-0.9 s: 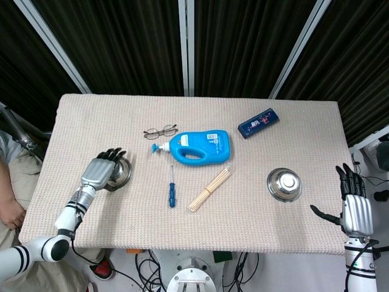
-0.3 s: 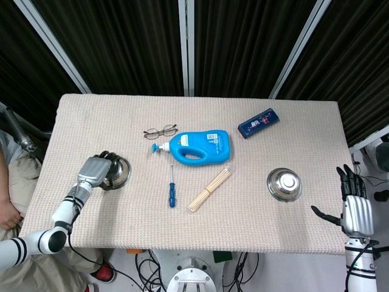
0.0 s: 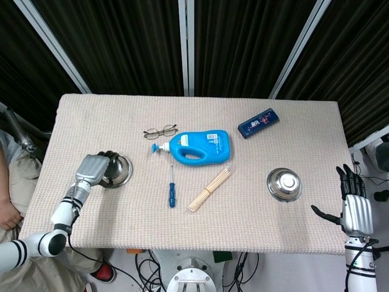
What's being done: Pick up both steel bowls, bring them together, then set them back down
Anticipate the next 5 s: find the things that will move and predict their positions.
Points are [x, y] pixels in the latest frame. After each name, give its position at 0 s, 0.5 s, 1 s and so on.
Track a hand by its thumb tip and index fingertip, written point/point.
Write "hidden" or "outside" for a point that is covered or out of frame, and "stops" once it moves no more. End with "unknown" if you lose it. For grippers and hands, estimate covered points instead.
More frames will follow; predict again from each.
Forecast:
steel bowl: [115, 170] [101, 150] [102, 156] [104, 158] [106, 158] [107, 158] [136, 154] [185, 154] [180, 145] [175, 140] [155, 147]
steel bowl: [284, 185] [284, 185] [284, 185] [284, 185] [284, 186] [287, 186] [273, 155] [219, 147] [210, 144] [207, 143] [228, 151]
left robot hand: [111, 183]/[117, 155] [103, 170]/[95, 134] [104, 176]/[96, 141] [106, 178]/[99, 143] [107, 177]/[101, 143] [108, 177]/[102, 143] [136, 176]/[130, 136] [182, 176]/[182, 133] [180, 168]/[177, 125] [176, 163]/[172, 119] [154, 167]/[153, 128]
right robot hand: [312, 206]/[337, 167] [297, 202]/[306, 161] [287, 200]/[284, 167] [284, 197]/[278, 167] [283, 195]/[278, 166] [284, 196]/[283, 169] [270, 170]/[277, 138] [222, 163]/[221, 127] [213, 159]/[209, 125] [210, 158]/[205, 124] [229, 166]/[227, 132]

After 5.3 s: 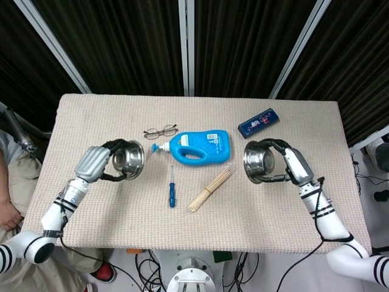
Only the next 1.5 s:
steel bowl: [129, 160] [122, 173] [121, 168] [121, 168]
steel bowl: [258, 162] [278, 182] [275, 184] [275, 184]
left robot hand: [125, 176]/[129, 144] [114, 187]/[123, 155] [100, 187]/[96, 148] [82, 195]/[63, 156]
right robot hand: [257, 178]/[258, 144] [281, 192]/[282, 158] [291, 196]/[304, 157] [304, 205]/[328, 168]

